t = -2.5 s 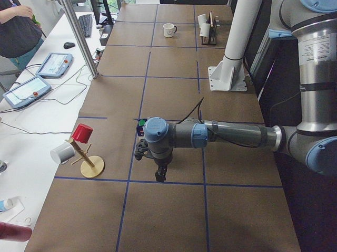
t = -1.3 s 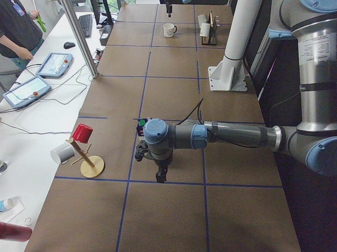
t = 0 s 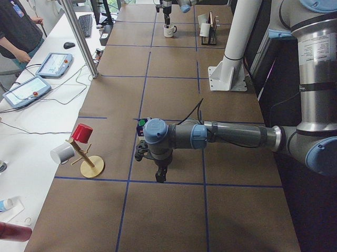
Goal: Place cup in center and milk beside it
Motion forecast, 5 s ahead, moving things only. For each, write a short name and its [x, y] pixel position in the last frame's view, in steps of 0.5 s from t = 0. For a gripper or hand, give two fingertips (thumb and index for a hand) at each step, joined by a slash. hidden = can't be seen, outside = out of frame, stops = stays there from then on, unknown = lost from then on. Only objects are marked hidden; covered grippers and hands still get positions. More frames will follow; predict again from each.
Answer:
white mug with dark handle: [170, 30] [168, 31] [165, 36] [161, 50] [156, 63] [156, 66] stops
hand on the right: [42, 19]/[42, 23] [42, 22]/[42, 26] [42, 24]/[43, 28] [42, 26]/[43, 30] [41, 27]/[43, 31] [41, 27]/[43, 31] [42, 26]/[43, 30] [42, 25]/[43, 29] outside outside outside
robot's left gripper: [164, 180]/[170, 162] [164, 180]/[170, 162] [164, 180]/[170, 162] [164, 180]/[170, 162] [164, 180]/[170, 162] [164, 179]/[170, 162] [164, 179]/[170, 161] [160, 176]/[167, 158] [143, 164]/[151, 148] [136, 155]/[145, 139] [133, 138]/[140, 123]
robot's right gripper: [167, 29]/[166, 25] [167, 30]/[167, 29] [163, 33]/[163, 33] [158, 50]/[159, 50] [156, 61]/[156, 61] [157, 64]/[158, 64] [157, 65]/[158, 63] [151, 50]/[154, 44] [149, 27]/[150, 21] [158, 9]/[156, 4] [168, 1]/outside

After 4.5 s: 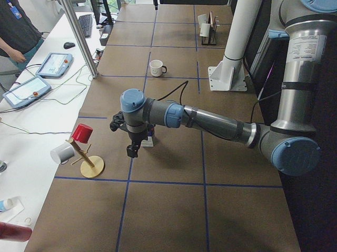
blue and white milk carton: [146, 132] [146, 132] [146, 132] [146, 132] [146, 132] [146, 133] [147, 123] [150, 102] [153, 80] [153, 76] [154, 73]
robot's left gripper: [136, 156]/[145, 140] [132, 140]/[141, 125] [141, 126]/[146, 112] [146, 125]/[149, 112] [143, 131]/[147, 118] [142, 135]/[146, 122] [142, 128]/[144, 122] [140, 104]/[141, 98] [150, 78]/[150, 73] [151, 69]/[151, 65] [152, 70]/[152, 66]
robot's right gripper: [157, 10]/[155, 6] [168, 2]/outside stops

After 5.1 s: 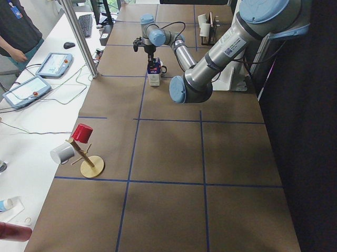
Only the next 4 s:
hand on the right: outside outside outside outside [28, 24]/[31, 29] [22, 32]/[25, 37] [12, 41]/[15, 46] [6, 41]/[8, 45] [8, 38]/[9, 43]
robot's left gripper: [152, 70]/[153, 65] [152, 67]/[153, 59] [151, 70]/[153, 62] [144, 104]/[151, 93] [146, 151]/[152, 136] [155, 179]/[160, 160] [159, 185]/[163, 166] stops
robot's right gripper: [168, 2]/outside [168, 2]/outside [168, 2]/outside [171, 3]/outside [174, 4]/outside stops

